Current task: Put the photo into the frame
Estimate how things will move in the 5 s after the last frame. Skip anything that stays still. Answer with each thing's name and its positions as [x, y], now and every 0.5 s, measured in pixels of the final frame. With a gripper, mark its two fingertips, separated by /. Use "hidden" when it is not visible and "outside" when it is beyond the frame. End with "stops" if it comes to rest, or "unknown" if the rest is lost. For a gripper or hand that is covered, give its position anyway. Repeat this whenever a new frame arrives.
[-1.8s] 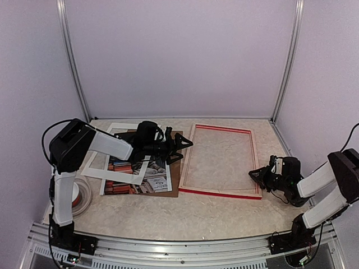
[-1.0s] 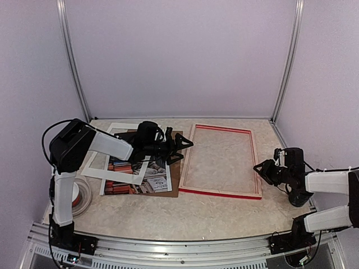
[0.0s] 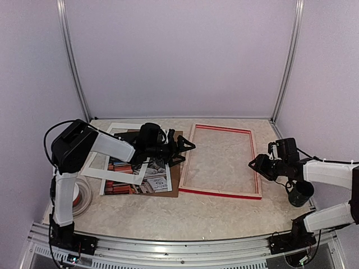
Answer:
robot's left gripper: [185, 159]/[195, 147] [185, 161]/[195, 149] [186, 161]/[195, 149] [183, 159]/[193, 148] [181, 159]/[193, 149] [183, 165]/[197, 157] [185, 167]/[200, 159] [182, 166]/[197, 158] [169, 146]/[183, 136] [163, 147]/[177, 137] [163, 147]/[177, 137]
robot's right gripper: [249, 164]/[258, 170] [242, 172]/[252, 177] [242, 171]/[252, 176] [241, 167]/[251, 172] [250, 154]/[261, 161] [251, 167]/[262, 174] [249, 158]/[258, 167] [254, 145]/[264, 153] [210, 149]/[220, 155] [186, 158]/[195, 163] [181, 160]/[190, 165]

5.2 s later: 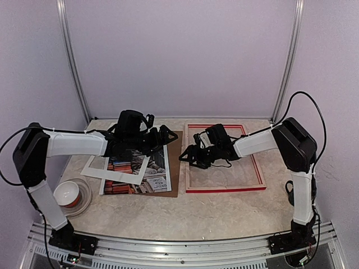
white mat border: [124, 152] [124, 152] [124, 152] [124, 152] [124, 152] [124, 152] [124, 152] [124, 152] [129, 153] [136, 154] [140, 155]
robot's left gripper: [162, 147]/[177, 137] [144, 146]/[160, 136] [122, 146]/[140, 138] [103, 143]/[119, 132] [104, 164]/[118, 150] [113, 162]/[126, 148] [127, 159]/[142, 145] [141, 159]/[155, 147] [152, 160]/[165, 148] [162, 161]/[173, 148] [166, 161]/[177, 148]
robot's right gripper: [179, 159]/[189, 164] [184, 150]/[195, 155] [191, 142]/[203, 145] [183, 147]/[195, 149] [173, 153]/[185, 153] [162, 158]/[174, 159] [158, 156]/[171, 160] [161, 162]/[174, 165] [161, 161]/[174, 166] [163, 161]/[175, 166] [169, 161]/[182, 166]

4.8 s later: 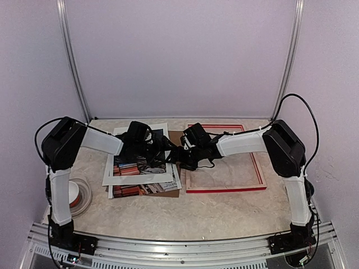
robot's left gripper: [165, 162]/[177, 148] [169, 160]/[179, 146] [157, 157]/[168, 144] [149, 165]/[162, 152] [149, 170]/[162, 157] [151, 172]/[164, 160] [152, 172]/[165, 160] [150, 167]/[163, 153] [105, 159]/[120, 144] [96, 181]/[111, 166] [101, 177]/[114, 162]
robot's right gripper: [167, 161]/[180, 166] [171, 162]/[183, 168] [166, 167]/[178, 173] [163, 171]/[175, 178] [162, 172]/[174, 180] [162, 172]/[172, 182] [162, 169]/[169, 180] [165, 172]/[174, 182] [164, 167]/[175, 176] [156, 149]/[168, 157] [161, 164]/[175, 170]

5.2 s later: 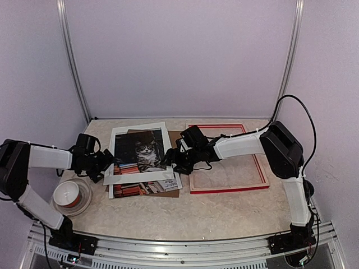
white mat border: [139, 154] [133, 151] [133, 149] [133, 146] [133, 145] [133, 144] [132, 141] [132, 137] [131, 135] [132, 136] [134, 140]
robot's left gripper: [104, 176]/[116, 160] [103, 179]/[113, 162] [103, 173]/[111, 155] [101, 158]/[105, 141] [104, 163]/[107, 146] [104, 156]/[104, 153] [104, 153]/[104, 153] [102, 145]/[102, 145] [101, 142]/[101, 142] [102, 142]/[102, 142] [102, 146]/[102, 145]
robot's right gripper: [162, 164]/[175, 170] [158, 162]/[171, 169] [158, 162]/[170, 169] [158, 162]/[170, 169] [158, 162]/[170, 169] [158, 162]/[170, 169] [167, 159]/[177, 168] [167, 153]/[176, 164] [164, 157]/[171, 168] [158, 147]/[163, 158] [161, 141]/[165, 151]

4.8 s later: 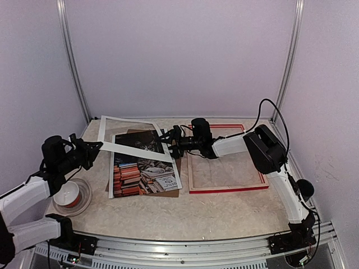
white mat border: [133, 138] [136, 144] [143, 148] [151, 149] [160, 152] [171, 155] [180, 155] [185, 154] stops
robot's left gripper: [101, 144]/[101, 143] [103, 151]/[103, 150] [110, 162]/[111, 161] [118, 170]/[119, 168] [134, 178]/[136, 176] [150, 178]/[152, 176] [161, 183]/[164, 181] [164, 181]/[167, 178] stops
robot's right gripper: [158, 140]/[162, 151] [164, 140]/[167, 148] [167, 144]/[169, 147] [172, 148]/[175, 150] [181, 147]/[184, 149] [194, 153]/[197, 154] [204, 152]/[207, 154] [212, 155]/[215, 157] [215, 155]/[217, 156] [216, 152]/[218, 155] [220, 154]/[220, 154]

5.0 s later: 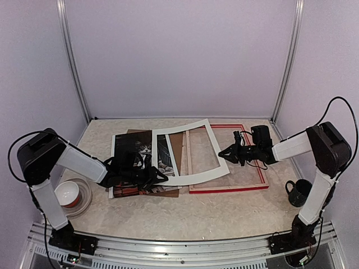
white mat border: [187, 154] [191, 154] [195, 154] [202, 155] [211, 154] [216, 153] [220, 154] [221, 154] stops
robot's left gripper: [164, 182]/[167, 179] [163, 184]/[169, 178] [162, 185]/[170, 177] [162, 185]/[170, 177] [162, 185]/[173, 173] [163, 182]/[174, 171] stops
robot's right gripper: [220, 154]/[220, 155] [221, 154]/[221, 154] [227, 154]/[227, 154] [235, 156]/[235, 156] [243, 157]/[243, 157] [249, 155]/[249, 155] [251, 157]/[251, 157] [254, 157]/[254, 157] stops

